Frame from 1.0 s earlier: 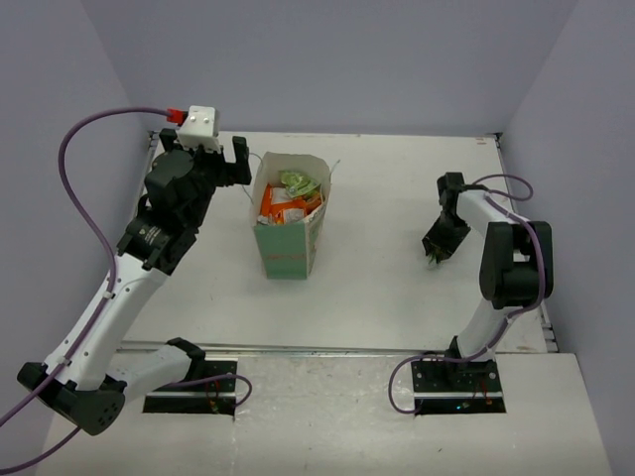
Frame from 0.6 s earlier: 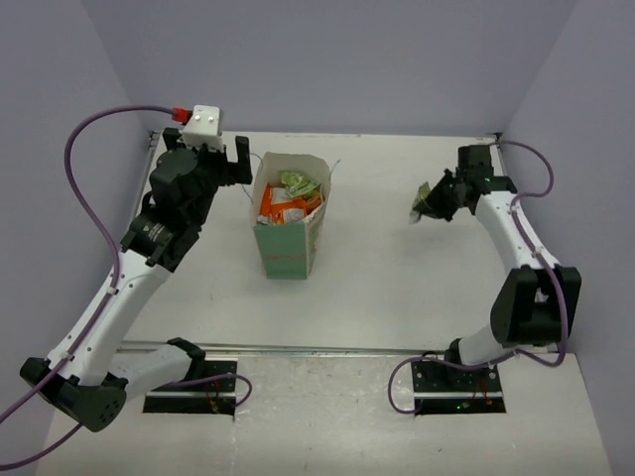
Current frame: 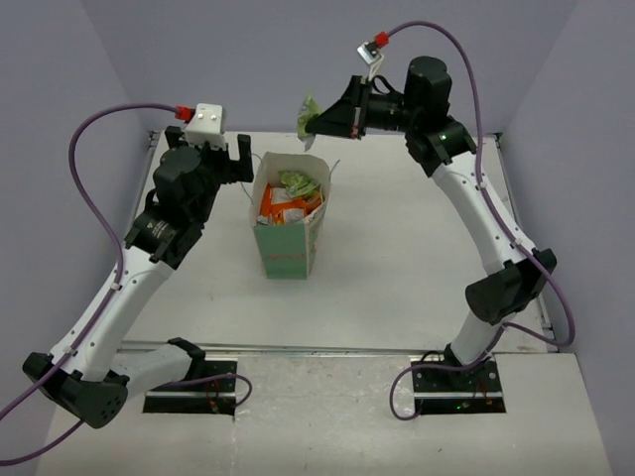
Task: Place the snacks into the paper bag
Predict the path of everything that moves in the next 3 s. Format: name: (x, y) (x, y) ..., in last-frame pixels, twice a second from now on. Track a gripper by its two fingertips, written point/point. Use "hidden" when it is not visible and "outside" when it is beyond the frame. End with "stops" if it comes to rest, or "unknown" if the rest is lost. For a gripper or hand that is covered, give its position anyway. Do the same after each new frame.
small green snack packet: (308, 122) (294, 147) hidden hidden hidden hidden hidden
robot's left gripper: (204, 141)/(248, 146) (196, 136)/(241, 139) (196, 134)/(241, 138) (192, 130)/(238, 133) (173, 164)/(216, 152) (187, 183)/(227, 175) (188, 192)/(228, 186)
robot's right gripper: (309, 126)/(309, 126) (291, 151)/(302, 156) (299, 141)/(316, 138) (347, 130)/(375, 128) (395, 154)/(427, 171) (409, 185)/(443, 203) (403, 192)/(436, 210)

